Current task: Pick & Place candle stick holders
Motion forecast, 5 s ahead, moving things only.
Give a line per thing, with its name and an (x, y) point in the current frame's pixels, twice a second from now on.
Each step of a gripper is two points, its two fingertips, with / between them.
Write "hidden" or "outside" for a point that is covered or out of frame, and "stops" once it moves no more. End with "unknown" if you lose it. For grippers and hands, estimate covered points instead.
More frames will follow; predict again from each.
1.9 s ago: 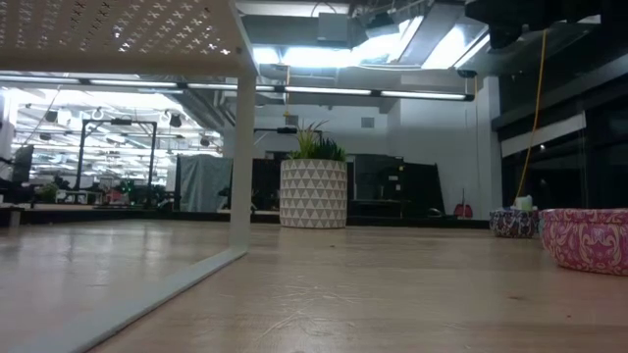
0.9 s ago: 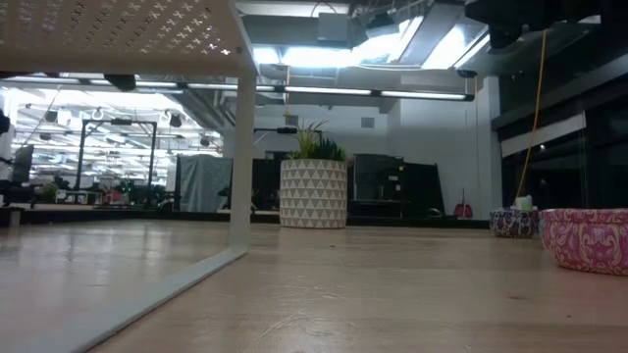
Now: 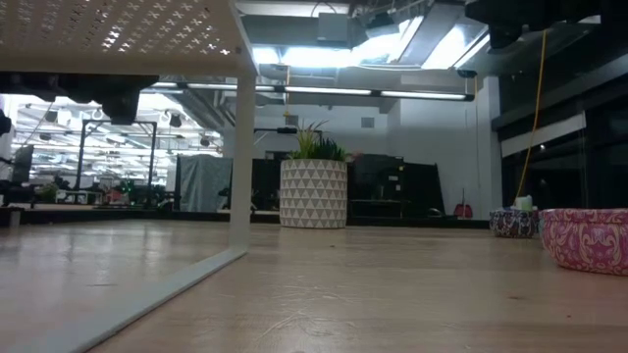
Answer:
pink patterned candle tin: (596, 241) (596, 241) (596, 241) (596, 241) (596, 241) (596, 241) (596, 241) (596, 241) (596, 241) (594, 241) (581, 239)
robot's right gripper: (466, 13)/(466, 13) (466, 13)/(466, 13) outside outside outside (439, 13)/(430, 31) (432, 19)/(412, 52) (527, 28)/(467, 75) outside/(528, 152) outside/(547, 212) outside/(538, 233)

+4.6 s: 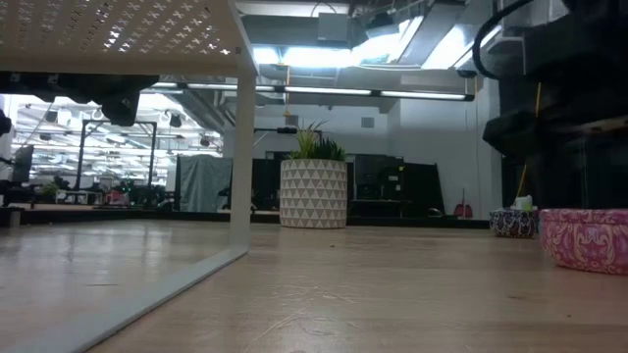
pink patterned candle tin: (594, 241) (578, 238) (546, 212) (440, 91) hidden hidden hidden hidden hidden hidden hidden
robot's right gripper: outside/(547, 219) outside/(532, 231) (589, 214)/(505, 211) (469, 77)/(420, 107) outside/(320, 19) outside outside outside outside outside outside/(424, 19)

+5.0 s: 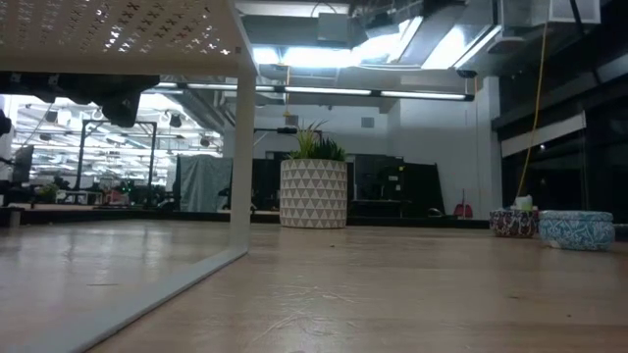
light blue patterned candle tin: (576, 230) (576, 230) (576, 230) (579, 231) (583, 231) (579, 212) (546, 130) hidden hidden hidden hidden
robot's right gripper: outside/(424, 19) (512, 124)/(491, 140) (584, 196)/(555, 201) (590, 236)/(562, 233) (589, 235)/(562, 237) (601, 227)/(575, 234) (540, 122)/(514, 153) outside/(463, 50) outside outside outside

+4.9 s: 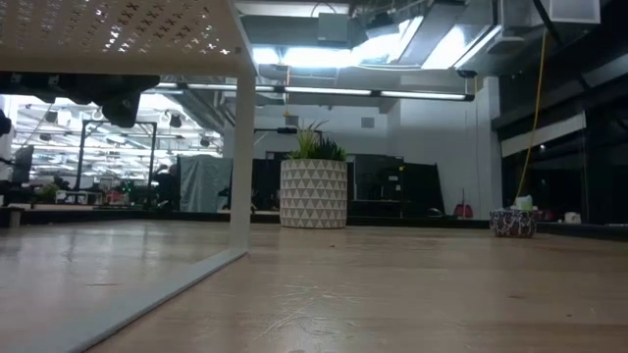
robot's right gripper: outside outside outside outside outside outside outside (445, 3)/(400, 33) (479, 73)/(451, 90) (473, 142)/(468, 143) (474, 156)/(498, 152)

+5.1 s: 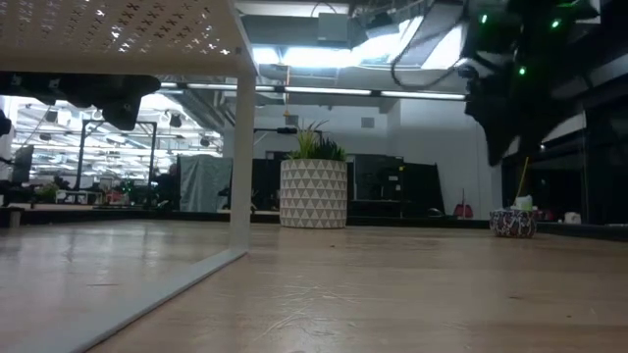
dark purple patterned candle tin: (513, 224) (513, 224) (511, 224) (510, 224) (510, 224) (501, 217) (468, 184) (401, 103) (374, 37) hidden hidden
robot's right gripper: (491, 166)/(519, 161) (490, 185)/(521, 185) (499, 223)/(526, 220) (493, 223)/(519, 221) (497, 225)/(520, 223) (500, 231)/(519, 227) (458, 192)/(474, 195) (395, 98)/(405, 120) (369, 21)/(372, 62) outside outside

